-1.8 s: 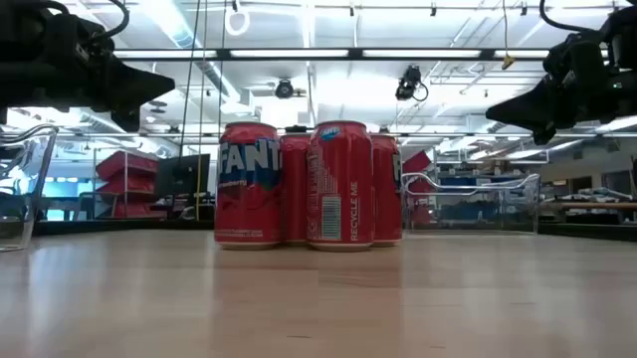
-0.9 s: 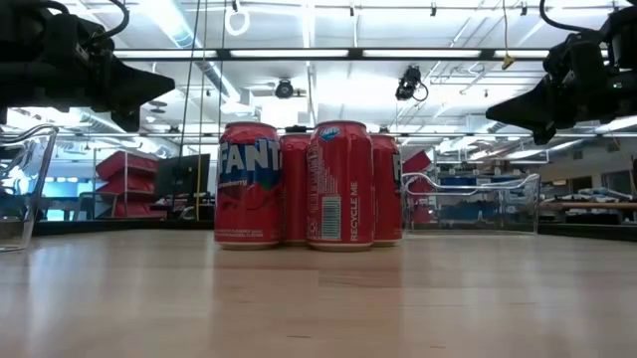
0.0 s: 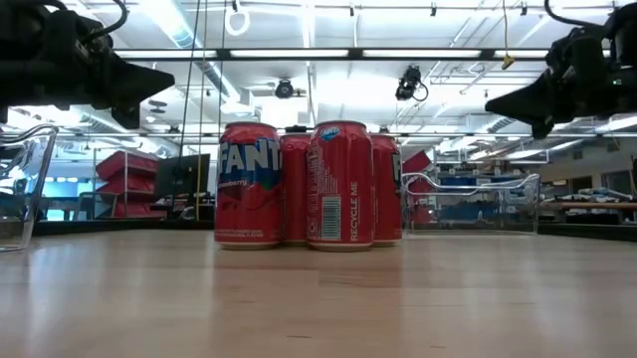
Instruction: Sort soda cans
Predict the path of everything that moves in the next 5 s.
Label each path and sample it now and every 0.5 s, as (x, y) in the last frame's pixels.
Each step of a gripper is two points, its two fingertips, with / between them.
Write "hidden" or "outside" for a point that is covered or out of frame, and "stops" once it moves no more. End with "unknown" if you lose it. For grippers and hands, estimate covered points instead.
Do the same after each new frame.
red Fanta can: (374, 190) (374, 190) (374, 190) (374, 190) (374, 190) (374, 190) (374, 190) (384, 168) (413, 108) (454, 136) (481, 169)
robot's left gripper: (172, 79)/(172, 78) (173, 77)/(172, 77) (174, 80)/(174, 79) (176, 88)/(176, 88) (177, 90)/(176, 90) (177, 90)/(176, 89) (177, 90)/(176, 90) (176, 105)/(176, 104) (177, 93)/(176, 93) (176, 83)/(176, 83) (176, 88)/(176, 88)
robot's right gripper: (486, 105)/(486, 106) (489, 62)/(489, 63) (474, 64)/(471, 70) (471, 70)/(456, 95) (413, 96)/(408, 120) (377, 127)/(374, 144) (365, 163)/(365, 172) (362, 142)/(369, 155) (397, 69)/(414, 82) (437, 125)/(463, 125) (468, 161)/(496, 160)

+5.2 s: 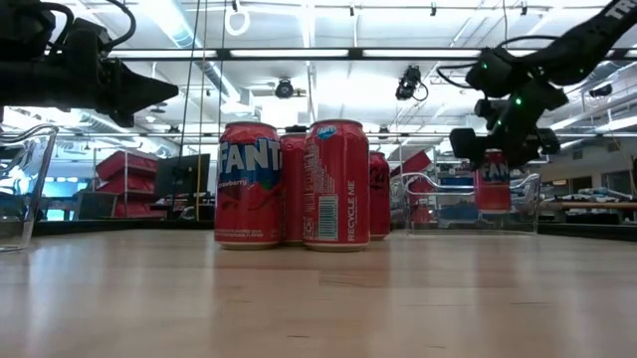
red Fanta can: (492, 182) (486, 197) (462, 197) (472, 199) (479, 200) stops
red Fanta can: (336, 185) (336, 185) (336, 185) (336, 185) (336, 185) (336, 185) (336, 185) (336, 185) (342, 181) (347, 177) (394, 142)
robot's left gripper: (176, 89)/(176, 89) (176, 95)/(176, 95) (176, 98)/(176, 97) (176, 104)/(176, 103) stops
robot's right gripper: (474, 169)/(503, 168) (467, 183)/(495, 184) (447, 181)/(475, 182) (461, 189)/(493, 188) (449, 181)/(486, 177) (404, 140)/(431, 140) (366, 69)/(374, 97) (327, 93)/(347, 123) (321, 142)/(342, 157) (328, 131)/(341, 145) (386, 52)/(398, 70)

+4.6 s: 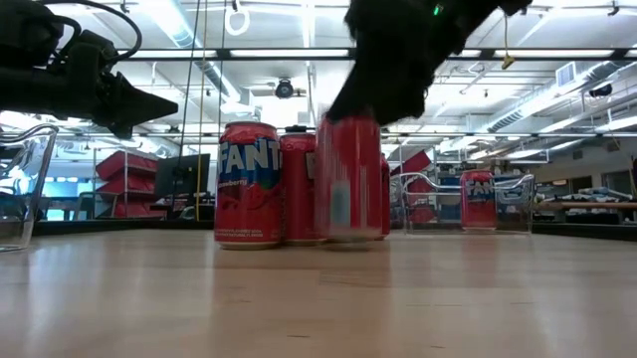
red Fanta can: (348, 176) (405, 134) (436, 125) (429, 168) (434, 190) (439, 200) stops
robot's right gripper: (333, 115)/(345, 132) (402, 54)/(417, 68) (424, 105)/(445, 104) (413, 149)/(434, 147) (417, 169)/(438, 166) (421, 180)/(442, 178) (420, 184)/(448, 179) (402, 164)/(428, 161) (340, 116)/(353, 129) (319, 73)/(323, 97) (292, 91)/(299, 115)

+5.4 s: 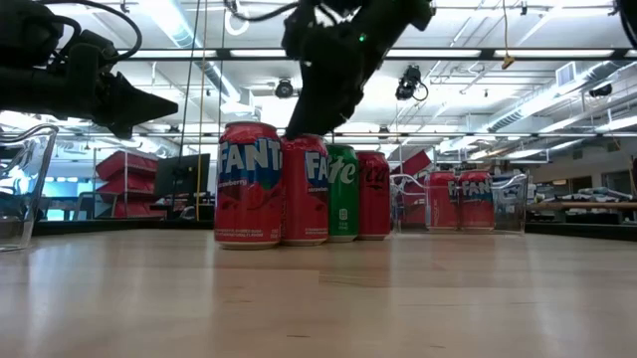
red Fanta can: (301, 190) (305, 190) (329, 124) (419, 113) (470, 144) (485, 182) (490, 199) stops
robot's right gripper: (288, 141)/(298, 149) (292, 157)/(298, 162) (310, 73)/(314, 95) (411, 80)/(422, 84) (456, 127)/(477, 123) (468, 165)/(491, 160) (471, 183)/(497, 180) (471, 173)/(500, 167) (463, 150)/(490, 145) (393, 97)/(406, 113) (317, 18)/(316, 54)

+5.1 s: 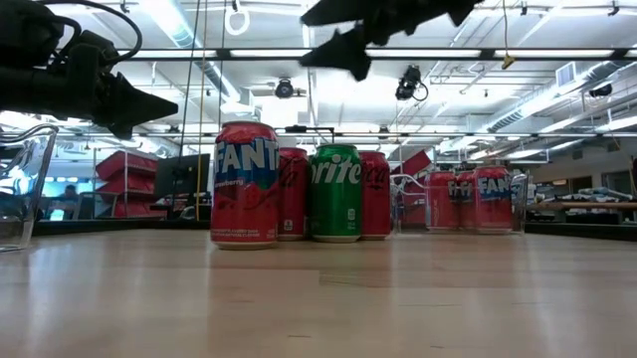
red Fanta can: (245, 186) (245, 186) (254, 179) (298, 144) (343, 109) (388, 118) (418, 167) (425, 169) (442, 167) (459, 165) (459, 189)
robot's right gripper: (301, 25)/(300, 61) (253, 97)/(268, 123) (241, 128)/(259, 144) (246, 124)/(259, 140) (323, 41)/(336, 52) (376, 91)/(394, 93) (401, 140)/(422, 139) (406, 144)/(429, 143) (435, 107)/(460, 107) (445, 137)/(473, 139) (447, 156)/(474, 159)

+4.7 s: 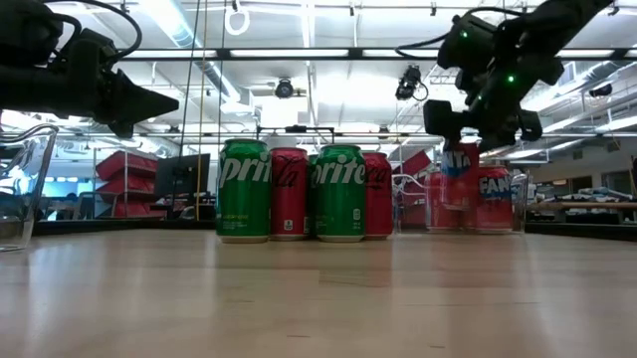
red Fanta can: (460, 176) (459, 198) stops
green Sprite can: (340, 193) (340, 193) (340, 193) (340, 193) (340, 193) (340, 193) (340, 193) (340, 193) (365, 164) (416, 123) (509, 116)
robot's right gripper: (447, 147)/(474, 150) (445, 169)/(472, 171) (436, 168)/(470, 169) (422, 138)/(452, 139) (399, 118)/(412, 124) (360, 96)/(362, 101) (328, 120)/(340, 127) (323, 156)/(335, 154) (333, 161)/(338, 166) (411, 42)/(412, 78) (617, 6)/(620, 39)

